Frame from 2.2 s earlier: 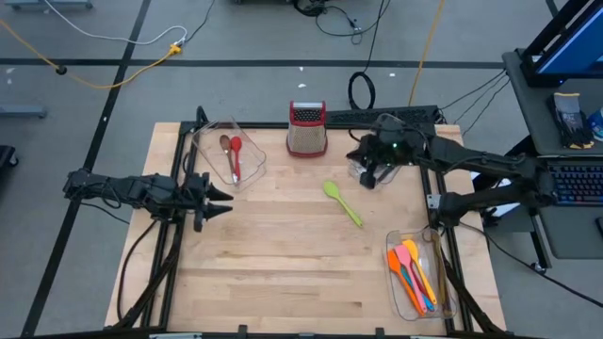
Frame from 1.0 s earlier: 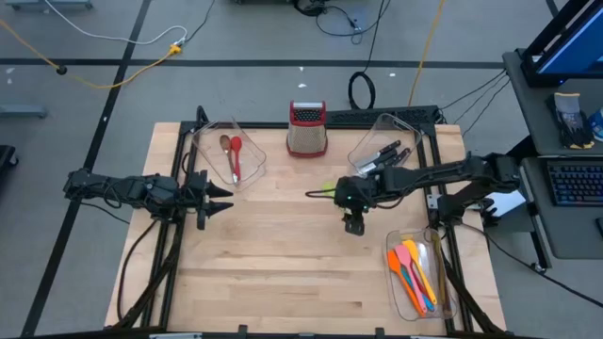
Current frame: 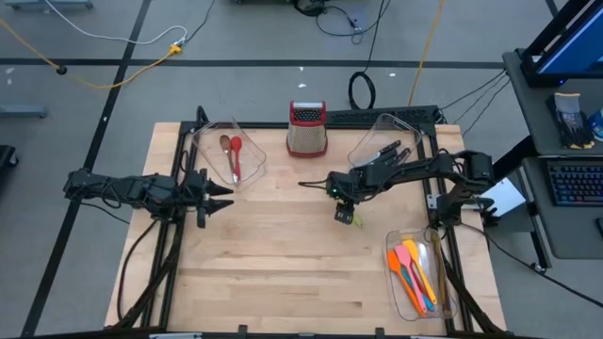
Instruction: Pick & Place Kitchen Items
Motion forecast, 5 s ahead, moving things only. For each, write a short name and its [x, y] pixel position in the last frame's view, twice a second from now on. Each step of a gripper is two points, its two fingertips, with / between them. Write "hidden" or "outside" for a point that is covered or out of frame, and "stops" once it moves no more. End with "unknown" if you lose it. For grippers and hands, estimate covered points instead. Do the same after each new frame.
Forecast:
green spoon: [342, 202] [341, 206] [337, 211] [317, 193] [295, 170] [294, 174] [294, 176] [294, 176] [294, 175] [294, 174] [289, 169]
robot's left gripper: [234, 192]/[234, 202] [234, 193]/[235, 201] [234, 190]/[235, 197] [234, 190]/[235, 197] [246, 186]/[246, 194] [270, 177]/[270, 185] [296, 174]/[295, 184] [298, 172]/[298, 180] [300, 166]/[300, 174] [300, 171]/[300, 172] [299, 168]/[299, 168]
robot's right gripper: [339, 208]/[343, 197] [341, 215]/[345, 205] [339, 213]/[340, 212] [315, 204]/[316, 202] [292, 179]/[292, 178] [292, 182]/[292, 181] [292, 184]/[292, 183] [292, 186]/[292, 185] [292, 184]/[292, 183] [292, 183]/[292, 182] [298, 197]/[300, 191]

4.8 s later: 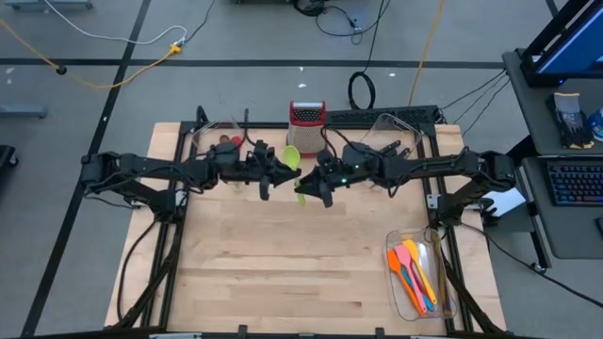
green spoon: [295, 173] [281, 164] [236, 152] [225, 143] [228, 147] [227, 150] [226, 152] [226, 155] stops
robot's left gripper: [301, 171]/[301, 171] [287, 161]/[287, 161] [237, 151]/[237, 151] [223, 131]/[223, 131] [234, 143]/[234, 143] [230, 146]/[231, 146] [230, 146]/[231, 146] [227, 152]/[229, 152] [227, 151]/[230, 151] [231, 139]/[238, 139] [220, 122]/[224, 124]
robot's right gripper: [294, 190]/[294, 186] [306, 205]/[308, 199] stops

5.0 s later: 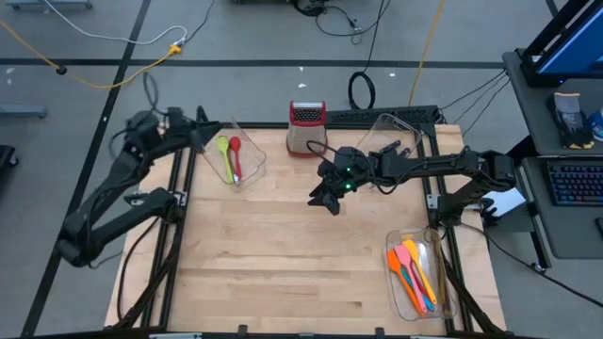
robot's left gripper: [220, 122]/[224, 124] [203, 121]/[204, 123] [210, 145]/[208, 152] [194, 160]/[195, 167] [218, 164]/[218, 171] [231, 176]/[232, 182] [232, 185]/[232, 192] stops
robot's right gripper: [307, 203]/[309, 196] [307, 203]/[308, 196] [307, 203]/[308, 196] [297, 193]/[297, 186] [296, 185]/[296, 178] [297, 172]/[298, 166] [303, 179]/[302, 172] [323, 179]/[322, 170] [356, 189]/[355, 182] [375, 191]/[373, 183] [375, 178]/[378, 170]

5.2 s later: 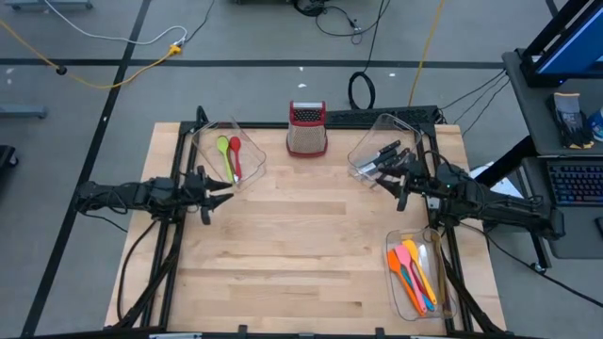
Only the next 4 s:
robot's left gripper: [233, 186]/[234, 194] [235, 199]/[234, 209] stops

